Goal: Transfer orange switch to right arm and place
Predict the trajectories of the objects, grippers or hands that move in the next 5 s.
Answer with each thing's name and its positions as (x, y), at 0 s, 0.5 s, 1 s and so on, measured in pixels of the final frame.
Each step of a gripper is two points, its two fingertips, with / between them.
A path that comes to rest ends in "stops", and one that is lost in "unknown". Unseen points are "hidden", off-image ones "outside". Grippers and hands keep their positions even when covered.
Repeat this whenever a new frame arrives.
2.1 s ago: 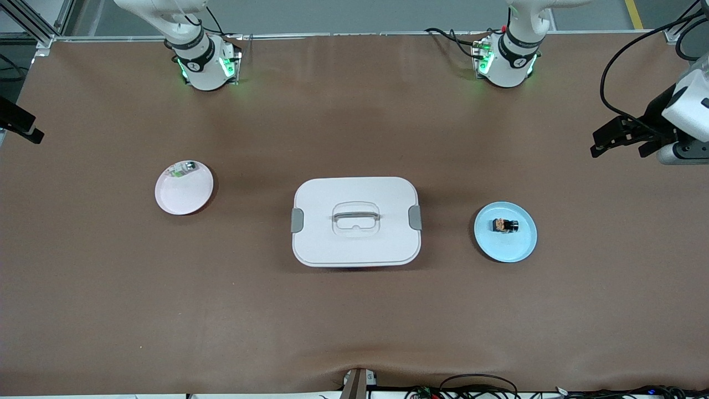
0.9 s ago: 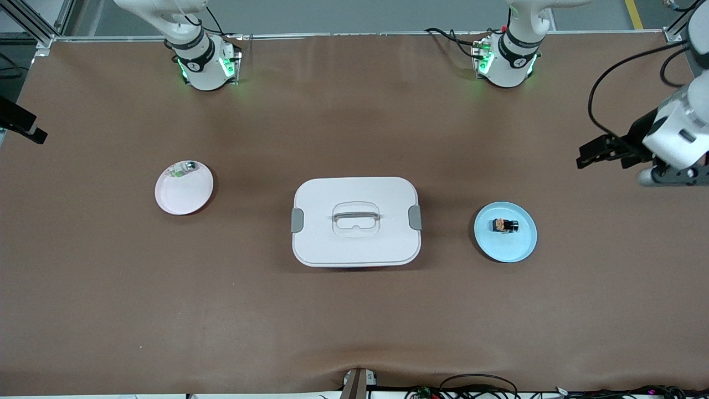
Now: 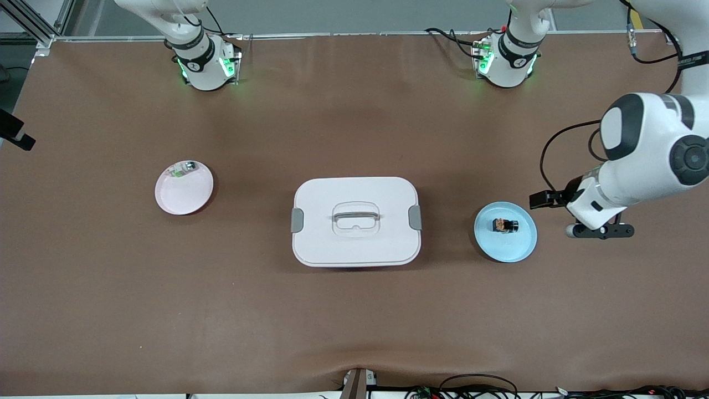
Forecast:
orange and black switch: (505, 225) (505, 225) (505, 225) (505, 225) hidden hidden hidden hidden hidden hidden (504, 196)
robot's left gripper: (532, 206)/(566, 206) (512, 213)/(545, 213) (506, 221)/(537, 222) (498, 225)/(528, 227) (489, 221)/(518, 224) (491, 222)/(521, 224) (489, 224)/(517, 227) (491, 225)/(514, 227) (492, 226)/(513, 227) (496, 229)/(518, 226) (500, 210)/(522, 204)
robot's right gripper: outside/(31, 146) outside/(30, 157) outside/(35, 161) outside/(39, 164) outside/(41, 165) outside/(42, 165) outside/(42, 165) outside/(42, 165) outside/(44, 166) (6, 164)/(54, 164) (19, 164)/(66, 165)

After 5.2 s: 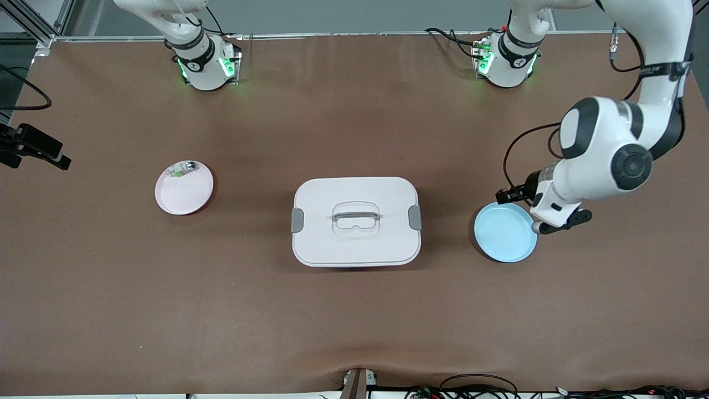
orange and black switch: (504, 196) (479, 181) (452, 168) (406, 166) (360, 164) (322, 162) stops
robot's left gripper: (500, 198)/(522, 191) (481, 186)/(502, 172) (445, 173)/(460, 153) (385, 172)/(393, 145) (339, 173)/(341, 143) (319, 173)/(319, 144) stops
robot's right gripper: (21, 164)/(67, 166) (24, 159)/(69, 164) (97, 155)/(137, 155) (149, 141)/(184, 137) (235, 131)/(268, 119) (270, 138)/(300, 126) (289, 153)/(320, 144) (302, 159)/(333, 151) (313, 165)/(338, 159) (320, 167)/(333, 163) (320, 167)/(333, 163)

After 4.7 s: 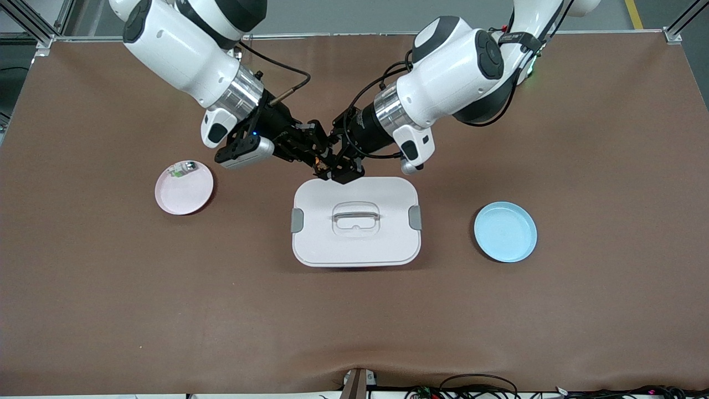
orange and black switch: (321, 163) (320, 164) (316, 165) (277, 174) (214, 183) (181, 195) (176, 194) (175, 192) (178, 190) (183, 188) (185, 186)
robot's left gripper: (321, 176)/(322, 148) (321, 178)/(323, 143) (323, 180)/(326, 144) (336, 189)/(345, 157) (367, 194)/(382, 168) (422, 203)/(442, 179) (485, 200)/(521, 189) (542, 211)/(580, 203) (591, 203)/(633, 198) (605, 197)/(649, 192) (616, 198)/(661, 193)
robot's right gripper: (320, 167)/(333, 163) (321, 166)/(333, 163) (314, 168)/(327, 165) (271, 178)/(284, 170) (206, 188)/(217, 177) (174, 202)/(182, 189) (170, 204)/(176, 193) (171, 199)/(176, 189) (176, 196)/(181, 187) (180, 194)/(185, 185) (183, 193)/(188, 184)

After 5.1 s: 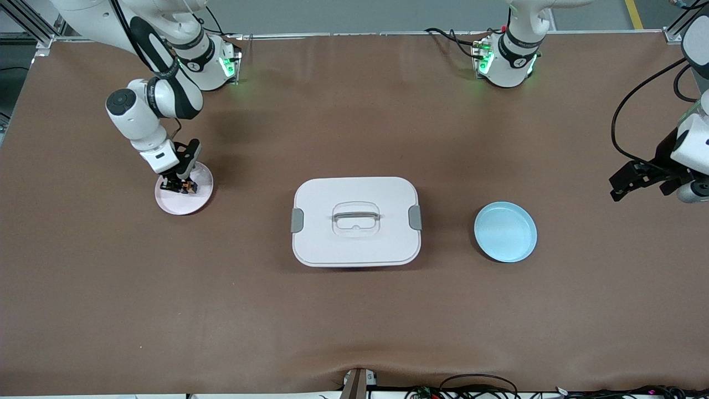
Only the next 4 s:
robot's left gripper: (615, 197)/(661, 191) (615, 160)/(662, 157) (618, 149)/(666, 145) (611, 150)/(657, 146) (612, 149)/(659, 146) (615, 149)/(662, 146) (618, 141)/(665, 138) stops
robot's right gripper: (183, 193)/(188, 184) (175, 201)/(186, 179) (164, 203)/(177, 177) (139, 196)/(156, 166) (87, 183)/(116, 153) (30, 161)/(79, 147) outside/(28, 141) outside/(31, 137) outside/(36, 136)

